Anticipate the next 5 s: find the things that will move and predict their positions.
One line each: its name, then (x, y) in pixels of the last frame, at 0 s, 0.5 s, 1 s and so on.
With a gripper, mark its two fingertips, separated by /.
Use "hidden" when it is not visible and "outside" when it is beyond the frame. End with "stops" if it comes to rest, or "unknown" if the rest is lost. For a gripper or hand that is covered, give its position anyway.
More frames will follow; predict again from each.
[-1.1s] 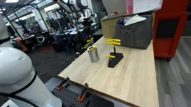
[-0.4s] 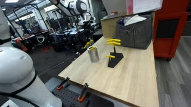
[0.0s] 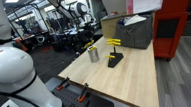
yellow T-handle hex key: (92, 46) (93, 46) (92, 48) (93, 49) stops
gripper: (91, 42)/(90, 42) (93, 42)/(92, 42) (91, 44)/(91, 44) (91, 45)/(90, 45) (91, 46)/(90, 46) (91, 46)/(89, 45) (92, 44)/(88, 43) (93, 45)/(89, 44) (93, 45)/(89, 44) (93, 47)/(91, 46) (93, 47)/(92, 47)

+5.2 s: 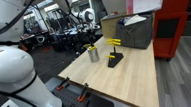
yellow T-handle hex key: (93, 50) (93, 50) (92, 49) (90, 49) stops
gripper: (93, 47)/(92, 47) (93, 47)/(93, 47) (93, 46)/(92, 46) (91, 46)/(90, 46) (89, 46)/(89, 45) (90, 47)/(89, 47) (91, 46)/(88, 45) (95, 39)/(92, 37) (101, 39)/(97, 38) (108, 41)/(100, 40) (108, 34)/(98, 35)

